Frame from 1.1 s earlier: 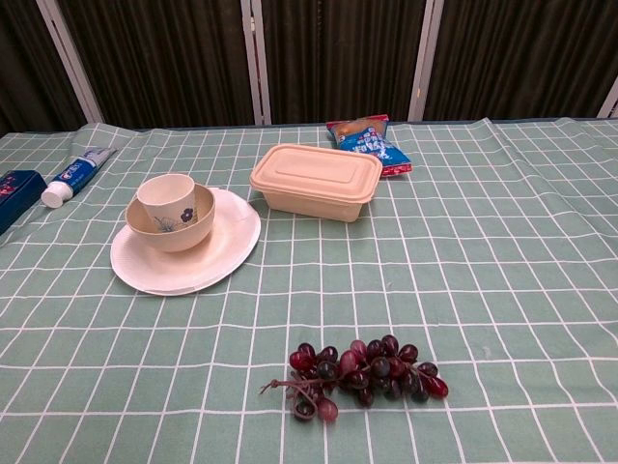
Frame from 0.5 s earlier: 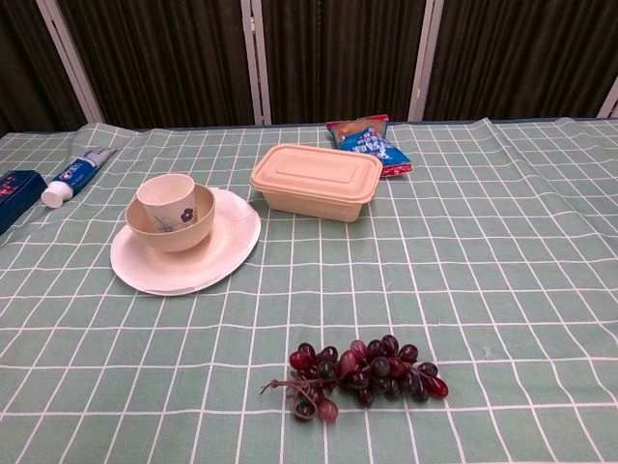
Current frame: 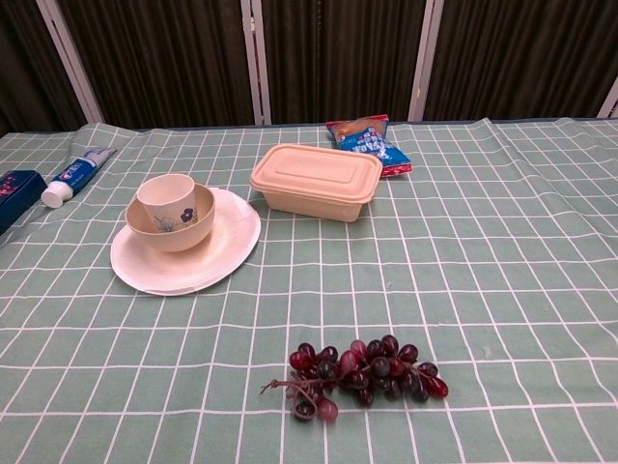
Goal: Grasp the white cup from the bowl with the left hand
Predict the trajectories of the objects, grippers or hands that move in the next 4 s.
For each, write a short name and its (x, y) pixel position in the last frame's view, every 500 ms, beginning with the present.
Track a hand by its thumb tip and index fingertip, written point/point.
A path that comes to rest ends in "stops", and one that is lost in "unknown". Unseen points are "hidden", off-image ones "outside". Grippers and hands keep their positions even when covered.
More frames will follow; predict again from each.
white floral paper cup: (170, 206) (170, 206) (170, 206) (173, 193) (142, 192) (66, 250) (88, 309) (99, 317) (99, 317)
left robot hand: outside (98, 198)/(102, 174) (134, 209)/(137, 190) (153, 206)/(156, 197) (120, 210)/(123, 202) (31, 273)/(35, 267) (50, 332)/(63, 318) (55, 332)/(99, 285) outside

